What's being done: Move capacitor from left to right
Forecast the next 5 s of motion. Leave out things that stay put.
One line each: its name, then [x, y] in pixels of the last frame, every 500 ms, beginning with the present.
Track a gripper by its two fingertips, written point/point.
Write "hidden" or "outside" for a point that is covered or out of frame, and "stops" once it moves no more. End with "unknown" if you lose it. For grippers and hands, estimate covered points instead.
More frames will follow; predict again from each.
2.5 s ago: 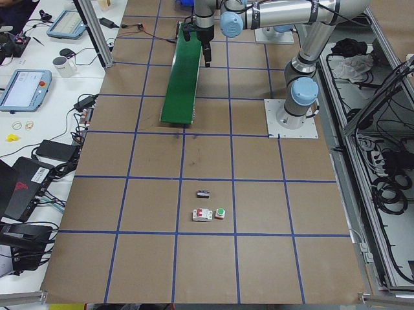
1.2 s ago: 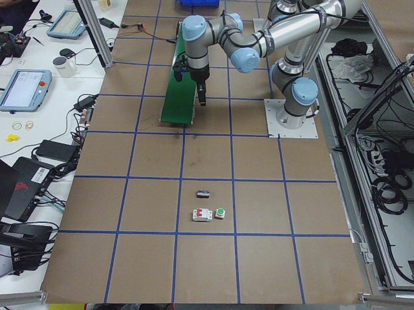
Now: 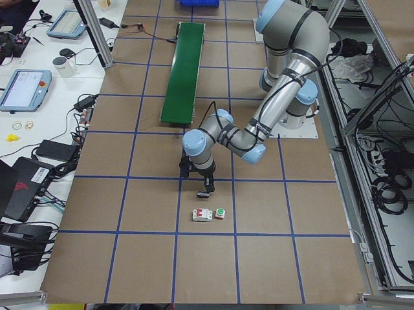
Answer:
dark cylindrical capacitor: [203, 194] [203, 194] [203, 194] [203, 194] [203, 194] [203, 194] [203, 195] [201, 188] [195, 160] [187, 138] [178, 117]
robot's left gripper: [213, 189]/[212, 171] [211, 192]/[210, 174] [210, 192]/[210, 179] [209, 194]/[208, 182] [207, 196]/[207, 184] [205, 199]/[205, 187] [204, 199]/[204, 189] [204, 196]/[204, 190] [199, 168]/[200, 161] [180, 119]/[183, 114] [177, 105]/[179, 100]

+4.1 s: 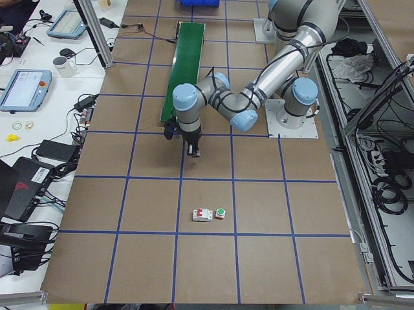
dark cylindrical capacitor: [193, 153] [185, 132] [176, 112] [174, 110] [175, 110] [177, 105] [178, 99] [179, 93] [180, 88] [181, 83] [182, 77]
robot's left gripper: [194, 155]/[195, 149] [178, 111]/[181, 107] [176, 107]/[178, 102] [174, 115]/[176, 110] [178, 116]/[180, 108] [183, 111]/[186, 96] [193, 101]/[195, 86] [198, 98]/[200, 84] stops
robot's right gripper: outside outside outside outside outside outside [197, 10]/[197, 1] [193, 24]/[192, 15] [192, 26]/[192, 18] [191, 28]/[192, 21] [190, 29]/[192, 22]

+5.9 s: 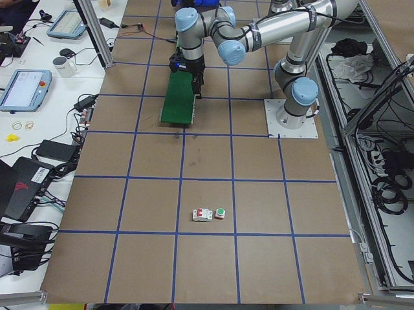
robot's left gripper: [200, 99]/[202, 85] [200, 98]/[202, 85] [201, 97]/[203, 84] [202, 97]/[205, 84] [203, 97]/[205, 84] [203, 97]/[205, 84] [203, 98]/[205, 84] [204, 98]/[206, 84] [206, 97]/[207, 84] [208, 97]/[209, 83] [209, 96]/[209, 83]
robot's right gripper: [190, 29]/[192, 22] [190, 30]/[192, 23] [190, 30]/[192, 23] [190, 30]/[192, 23] [190, 30]/[192, 23] [190, 30]/[192, 23] [190, 31]/[192, 24] [190, 31]/[192, 24] [190, 32]/[191, 25] [191, 30]/[192, 26] [189, 16]/[189, 12]

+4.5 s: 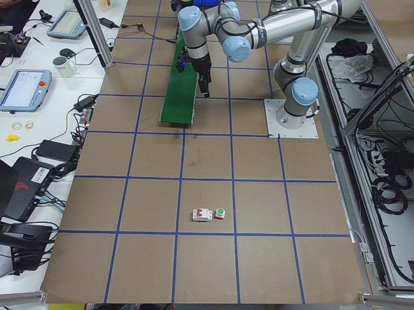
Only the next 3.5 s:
robot's left gripper: [208, 97]/[209, 83] [209, 96]/[209, 83] [212, 93]/[211, 81] [213, 92]/[212, 80] stops
robot's right gripper: [191, 30]/[192, 26] [189, 16]/[189, 12] outside outside outside outside outside outside

